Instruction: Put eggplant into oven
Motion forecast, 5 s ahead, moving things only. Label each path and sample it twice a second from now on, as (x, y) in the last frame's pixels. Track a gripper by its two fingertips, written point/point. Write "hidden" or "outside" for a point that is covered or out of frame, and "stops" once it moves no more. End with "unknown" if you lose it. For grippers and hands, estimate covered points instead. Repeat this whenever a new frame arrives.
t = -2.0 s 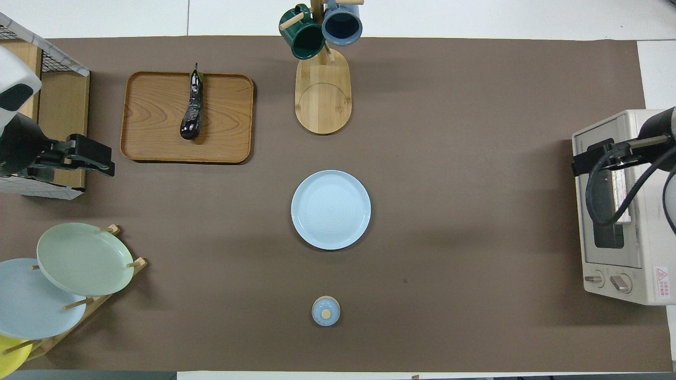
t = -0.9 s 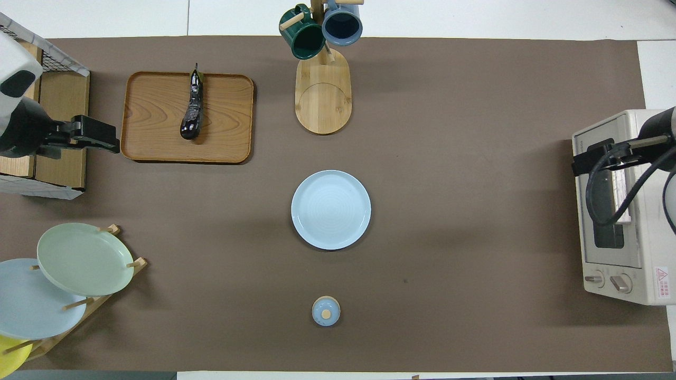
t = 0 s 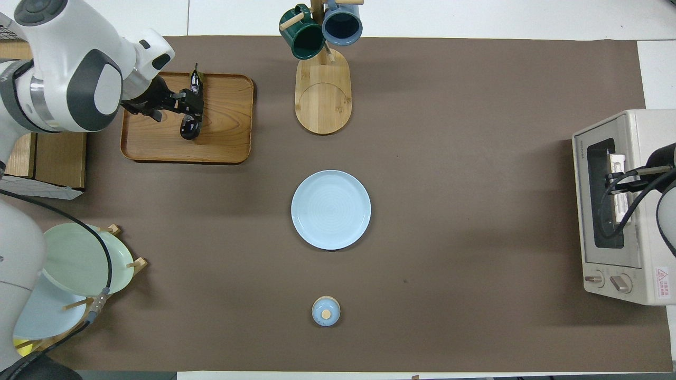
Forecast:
dark purple eggplant: (192, 107) (192, 107) (192, 107) (192, 107) (190, 106) (189, 112) (252, 159) (301, 195) (322, 207) (328, 210) (328, 210)
toaster oven door with window: (606, 193) (606, 193) (606, 193) (600, 193) (584, 193) (564, 195) (557, 197) (552, 197) stops
robot's left gripper: (196, 115)/(159, 115) (204, 112)/(169, 109) (209, 121)/(174, 117) (207, 122)/(176, 118) (200, 122)/(184, 120) (195, 124)/(176, 125) (257, 174)/(237, 176) (321, 208)/(302, 210) (339, 221)/(322, 222) (341, 221)/(323, 222) (322, 192)/(282, 196)
robot's right gripper: (611, 188)/(610, 188) (620, 193)/(619, 194) (621, 197)/(621, 197) (609, 197)/(609, 197) (571, 198)/(570, 198) (529, 196)/(529, 196) (517, 193)/(517, 193) (512, 194)/(512, 194) (506, 195)/(506, 196) (487, 196)/(487, 196) (473, 191)/(456, 195)

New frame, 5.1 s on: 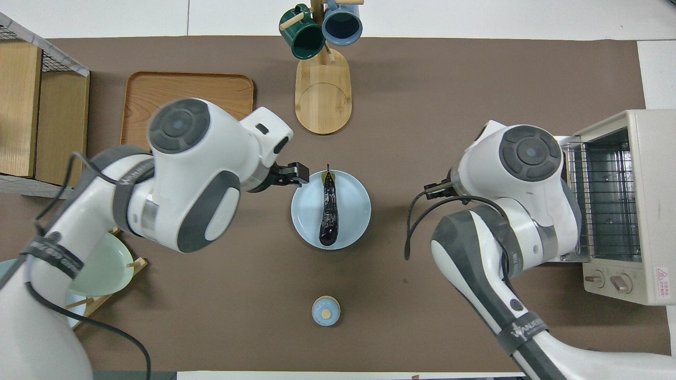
dark purple eggplant: (328, 210) (329, 210) (332, 209) (332, 209) (342, 202) (426, 173) hidden hidden hidden hidden hidden
light blue plate: (331, 210) (331, 210) (331, 210) (331, 210) (344, 202) (434, 176) (537, 195) (606, 195) (610, 197) (603, 197) hidden
robot's left gripper: (297, 179)/(256, 183) (192, 144)/(147, 148) (118, 154)/(66, 156) (99, 176)/(41, 176) (107, 183)/(50, 183) (103, 180)/(46, 180) (102, 181)/(44, 181) (98, 183)/(40, 184) (93, 183)/(35, 185) stops
robot's right gripper: (458, 186)/(438, 192) (345, 194)/(323, 199) (297, 198)/(278, 203) (300, 214)/(285, 219) (308, 215)/(307, 215) (387, 183)/(386, 184) (492, 201)/(491, 202) (572, 206)/(571, 206) (576, 212)/(571, 213) (575, 205)/(563, 208) (512, 190)/(512, 190)

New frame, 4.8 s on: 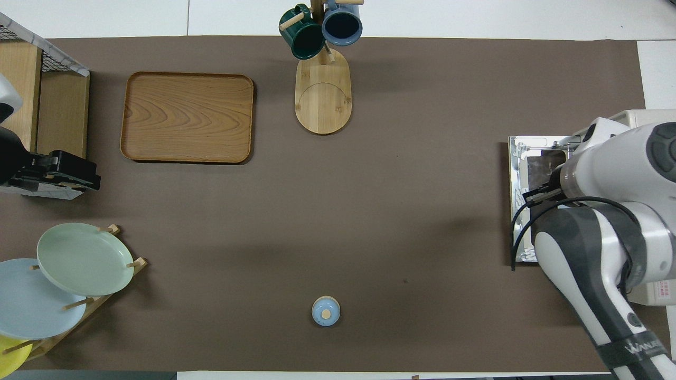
light blue plate: hidden (601, 203) (601, 203) (601, 203) (606, 202) (610, 202) hidden hidden hidden (631, 201) (631, 201)
toaster oven door with window: (547, 198) (547, 198) (547, 198) (547, 198) (550, 198) (570, 195) (606, 193) stops
robot's right gripper: (543, 192)/(538, 194) (498, 189)/(498, 189) (496, 194)/(496, 194) (499, 198)/(499, 198) (506, 196)/(506, 197) (540, 191)/(539, 191) (614, 188)/(614, 188) (620, 191)/(618, 192) (627, 182)/(606, 189) (638, 177)/(584, 192) (645, 175)/(588, 189)

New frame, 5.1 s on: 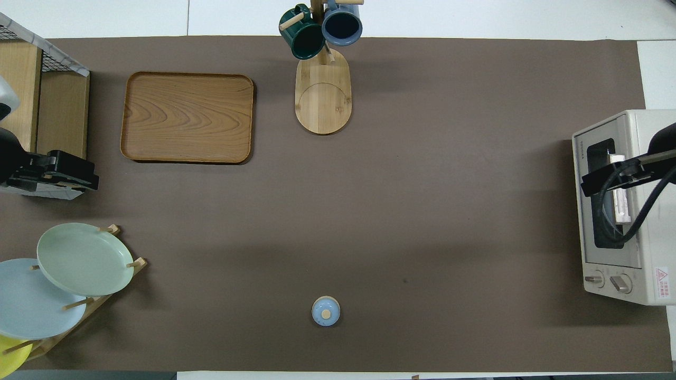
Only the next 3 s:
robot's right gripper: (645, 175)/(588, 188) (651, 176)/(593, 188) (659, 173)/(601, 183) (648, 169)/(590, 173) (647, 168)/(589, 171) (648, 163)/(590, 166) (647, 163)/(589, 166)

